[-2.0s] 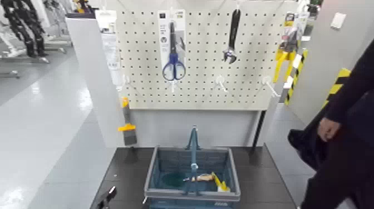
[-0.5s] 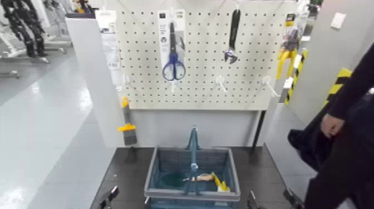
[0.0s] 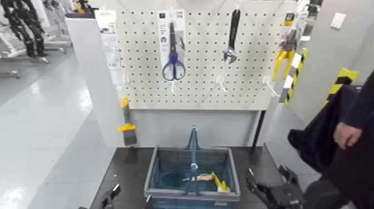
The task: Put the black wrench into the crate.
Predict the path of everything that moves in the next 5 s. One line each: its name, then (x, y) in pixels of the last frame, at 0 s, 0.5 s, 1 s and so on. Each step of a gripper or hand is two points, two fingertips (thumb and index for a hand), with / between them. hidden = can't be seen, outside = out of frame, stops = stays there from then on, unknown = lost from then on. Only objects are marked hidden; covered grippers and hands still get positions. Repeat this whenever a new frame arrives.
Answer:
black adjustable wrench: (233, 37) (233, 37) (233, 37) (233, 37) (233, 37) (233, 37) (233, 37) (232, 37) (231, 36) (231, 34) (234, 27)
human hand: (335, 139)/(342, 147) (338, 141)/(344, 150) (340, 144)/(345, 152) (342, 147)/(347, 155) outside outside outside (349, 157)/(357, 164) (349, 156)/(357, 162) (353, 159)/(360, 165) (363, 170)/(370, 180)
robot's left gripper: (120, 189)/(151, 199) (122, 187)/(152, 197) (124, 186)/(154, 196) (126, 184)/(157, 195) (129, 183)/(159, 194) (130, 181)/(160, 193) stops
robot's right gripper: (248, 174)/(281, 168) (246, 146)/(276, 138) (243, 122)/(272, 113) (244, 96)/(272, 86) (243, 76)/(270, 65) (238, 61)/(263, 50) (228, 54)/(249, 43) (225, 47)/(233, 42) (226, 44)/(227, 43) (226, 42)/(227, 42) (233, 30)/(235, 29)

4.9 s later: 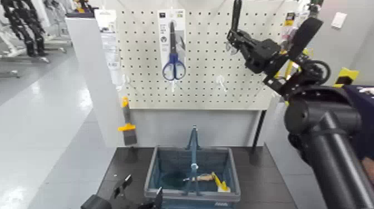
black adjustable wrench: (234, 27) (235, 25) (227, 50) (221, 89) (220, 119) (217, 140) (216, 150) (215, 156) (206, 171) (195, 177) (194, 177)
robot's right gripper: (231, 34)/(232, 33) (232, 28)/(234, 27) (222, 57)/(223, 57) (217, 97)/(218, 96) (217, 124)/(218, 124) (215, 145)/(216, 145) (214, 156)/(215, 156) (213, 162)/(214, 162) (210, 167)/(216, 165) (209, 171)/(225, 165) (212, 168)/(231, 161)

